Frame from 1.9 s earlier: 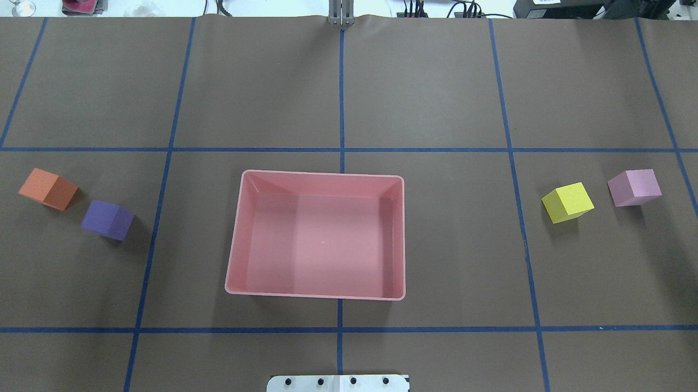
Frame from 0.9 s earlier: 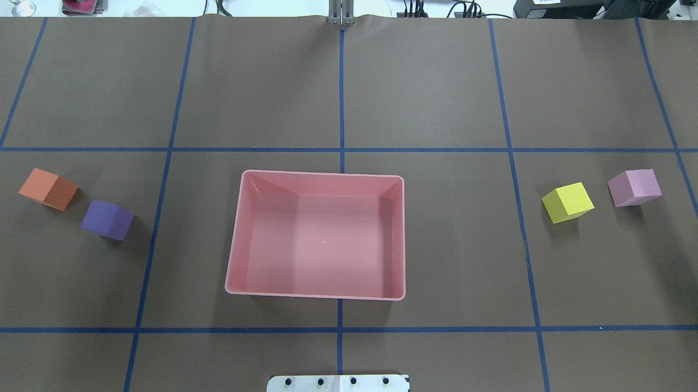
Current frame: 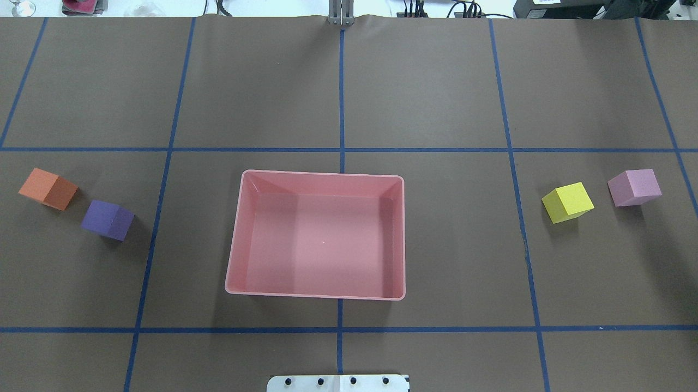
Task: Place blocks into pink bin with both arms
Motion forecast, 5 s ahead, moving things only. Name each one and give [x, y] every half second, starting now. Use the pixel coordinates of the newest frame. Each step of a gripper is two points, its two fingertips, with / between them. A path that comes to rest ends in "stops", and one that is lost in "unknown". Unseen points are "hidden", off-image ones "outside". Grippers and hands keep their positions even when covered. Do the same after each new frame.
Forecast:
orange block: [49, 189] [49, 189] [49, 189] [49, 189] [49, 189] [49, 189] [49, 189] [47, 189] [53, 187] [109, 163] [173, 137]
robot's left gripper: outside outside/[34, 139] [4, 155]/[47, 159] [15, 162]/[54, 168] [25, 166]/[61, 178] [22, 170]/[57, 184] [22, 174]/[57, 188] [25, 177]/[55, 189] [39, 180]/[61, 187] [69, 135]/[99, 137] [153, 133]/[187, 125]
robot's right gripper: outside [697, 124]/outside [661, 115]/outside [614, 110]/[654, 119] [597, 108]/[637, 117] [594, 108]/[634, 116] [573, 103]/[613, 113] [560, 102]/[601, 113] [563, 103]/[604, 114] [555, 123]/[597, 129] [548, 170]/[589, 167]

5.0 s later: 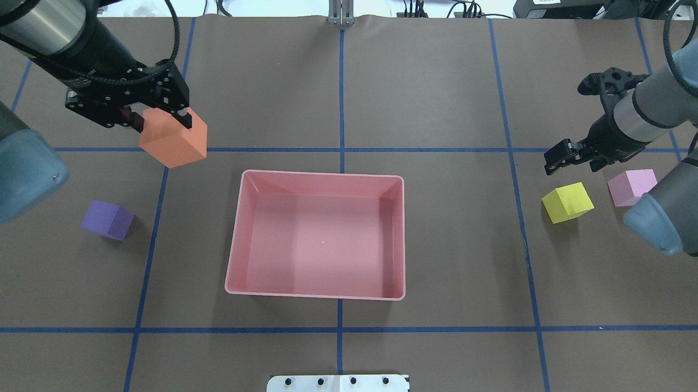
orange block: [173, 137] [261, 190] [276, 209] [288, 225] [308, 234] [326, 240] [357, 248] [375, 242] stops
yellow block: [567, 203] [567, 203] [567, 203] [567, 203] [567, 203] [567, 203] [566, 201] [567, 190] [577, 117] [538, 106] [438, 150]
robot's left gripper: [154, 133]/[188, 125] [246, 191]/[282, 181] [264, 215]/[299, 206] [266, 218]/[302, 210] [287, 229]/[321, 221] [314, 238]/[345, 230] [313, 236]/[360, 225] [303, 225]/[353, 214] [222, 221]/[274, 220] [139, 215]/[188, 222] [86, 216]/[132, 225]
robot's right gripper: [548, 171]/[589, 167] [565, 191]/[604, 182] [560, 195]/[597, 185] [552, 199]/[589, 189] [552, 202]/[589, 192] [552, 202]/[589, 193] [556, 201]/[579, 195] [568, 167]/[591, 164] [571, 108]/[597, 110] [495, 104]/[526, 110] [410, 145]/[443, 151]

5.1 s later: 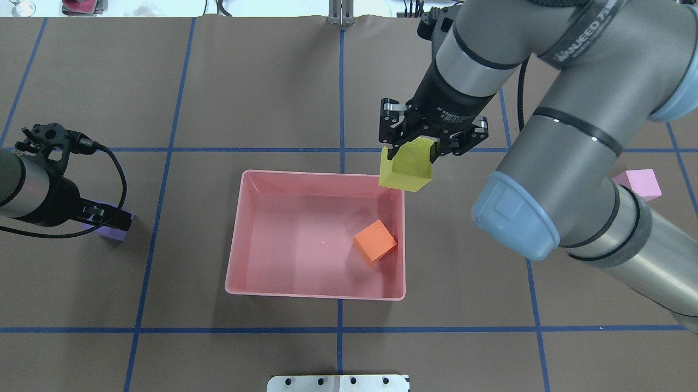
yellow block: [406, 166] [343, 191] [306, 212] [302, 223] [302, 225] [306, 226] [301, 225] [302, 232] [290, 222] stops
purple block: [108, 220] [108, 220] [108, 220] [108, 220] [108, 220] [108, 220] [108, 220] [112, 219] [97, 192] [150, 187] [213, 185]
robot's left gripper: [80, 214]/[127, 224] [71, 209]/[117, 220] [75, 204]/[119, 214] [77, 204]/[119, 213] [82, 203]/[123, 212] [82, 206]/[122, 215] [82, 207]/[122, 215] [101, 209]/[127, 211] [86, 187]/[114, 187] [90, 117]/[123, 115] [177, 126]/[213, 117]
robot's right gripper: [390, 156]/[423, 162] [328, 182]/[360, 187] [292, 205]/[323, 209] [288, 217]/[318, 221] [289, 219]/[319, 223] [293, 219]/[322, 223] [290, 218]/[318, 221] [274, 215]/[318, 221] [264, 205]/[316, 212] [325, 157]/[377, 167] [480, 125]/[529, 117]

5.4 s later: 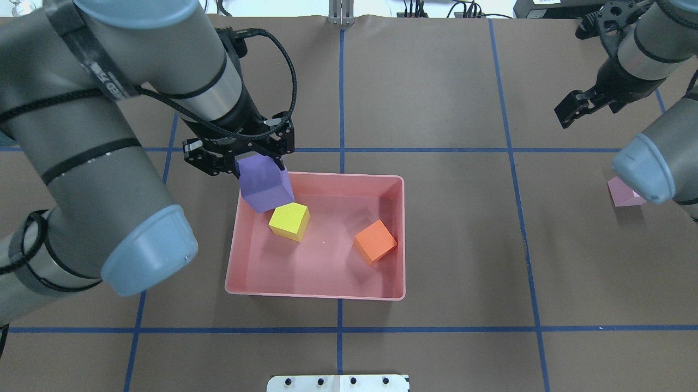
purple block: [265, 183] [287, 214] [295, 232] [297, 240] [297, 243] [297, 245] [298, 247] [316, 243] stops
pink block: [635, 187] [635, 187] [635, 187] [635, 187] [635, 187] [635, 187] [633, 187] [626, 170] [610, 126] [531, 126] [453, 125]
robot's left gripper: [243, 175]/[277, 165] [268, 206]/[301, 199] [274, 222]/[307, 215] [277, 233]/[310, 226] [277, 234]/[310, 228] [277, 235]/[310, 229] [276, 239]/[313, 233] [274, 244]/[326, 236] [250, 216]/[304, 212] [120, 146]/[175, 152] [12, 107]/[67, 117]
robot's right gripper: [563, 124]/[609, 110] [602, 137]/[644, 126] [618, 158]/[657, 150] [626, 169]/[665, 162] [621, 173]/[660, 166] [616, 183]/[655, 176] [618, 185]/[645, 180] [613, 171]/[636, 168] [604, 107]/[630, 109] [522, 80]/[552, 86] [387, 164]/[420, 168]

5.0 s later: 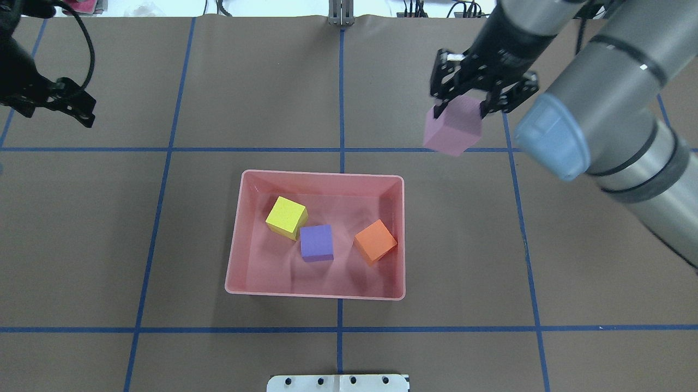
pink block: [453, 125] [351, 248] [333, 274] [325, 275] stops
robot's left gripper: [12, 107]/[67, 117] [0, 108]/[55, 117] outside/[51, 116] outside/[45, 121] outside outside outside outside outside outside outside
robot's right gripper: [386, 165]/[419, 169] [331, 243]/[362, 244] [316, 264]/[353, 264] [315, 242]/[366, 244] [435, 147]/[485, 147] [561, 115]/[612, 115] [637, 115]/[688, 114] outside outside outside outside

